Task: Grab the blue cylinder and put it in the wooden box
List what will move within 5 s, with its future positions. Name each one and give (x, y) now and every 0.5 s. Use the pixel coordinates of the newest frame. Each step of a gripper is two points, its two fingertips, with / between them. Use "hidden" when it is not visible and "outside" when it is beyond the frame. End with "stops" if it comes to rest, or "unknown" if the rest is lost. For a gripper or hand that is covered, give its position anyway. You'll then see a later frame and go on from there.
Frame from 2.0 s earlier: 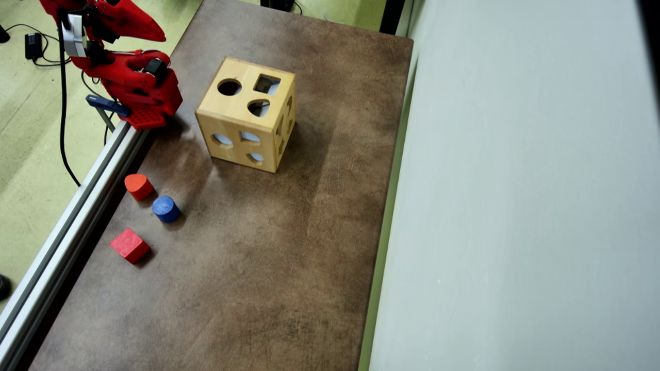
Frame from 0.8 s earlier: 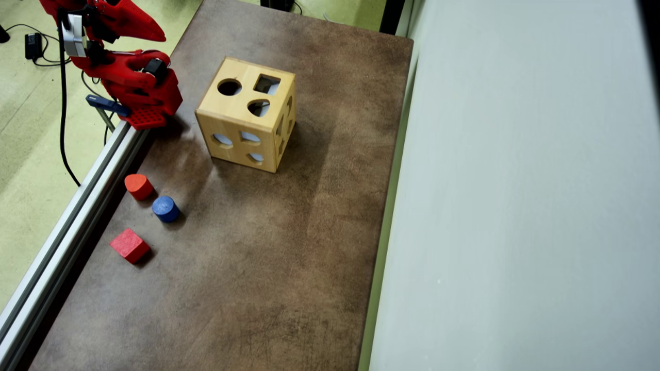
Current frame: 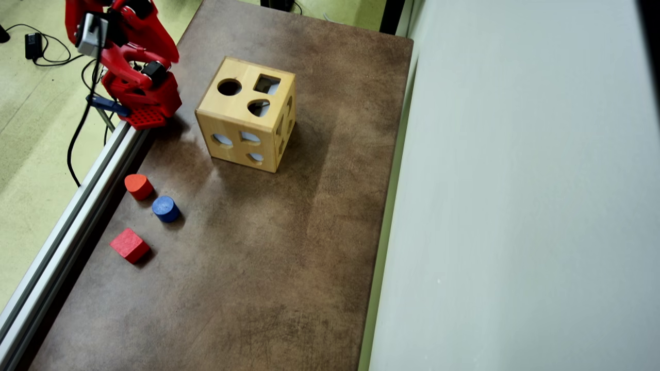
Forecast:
gripper: (184, 67)/(184, 66) (160, 123)/(161, 123) (167, 170)/(168, 171) (169, 176)/(170, 177) (158, 182)/(165, 187) (154, 184)/(170, 198) (149, 196)/(163, 211) (153, 195)/(167, 210) (157, 201)/(171, 216) stops

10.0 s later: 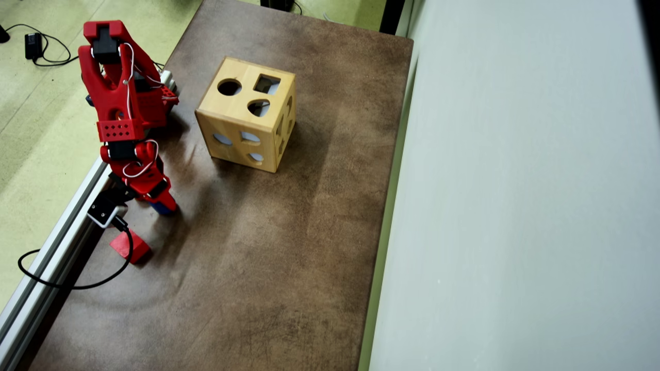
blue cylinder: (163, 202) (153, 184) (151, 153) (165, 122) (209, 97) (231, 67) (228, 72) (230, 81) (231, 84) (231, 85) hidden
gripper: (159, 196)/(168, 204) (151, 179)/(161, 188) (147, 150)/(158, 158) (165, 123)/(177, 128) (205, 101)/(218, 103) (223, 72)/(237, 72) (219, 76)/(233, 77) (219, 81)/(233, 82) (218, 83)/(233, 85) (218, 84)/(232, 87) (216, 86)/(236, 90)

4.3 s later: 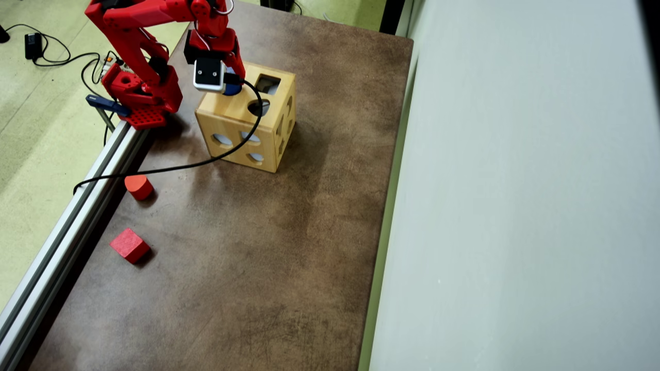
gripper: (218, 83)/(232, 85) (217, 85)/(232, 87) (216, 86)/(238, 90) (208, 57)/(208, 56) (173, 37)/(173, 37) (168, 43)/(168, 43) (165, 41)/(165, 41) stops

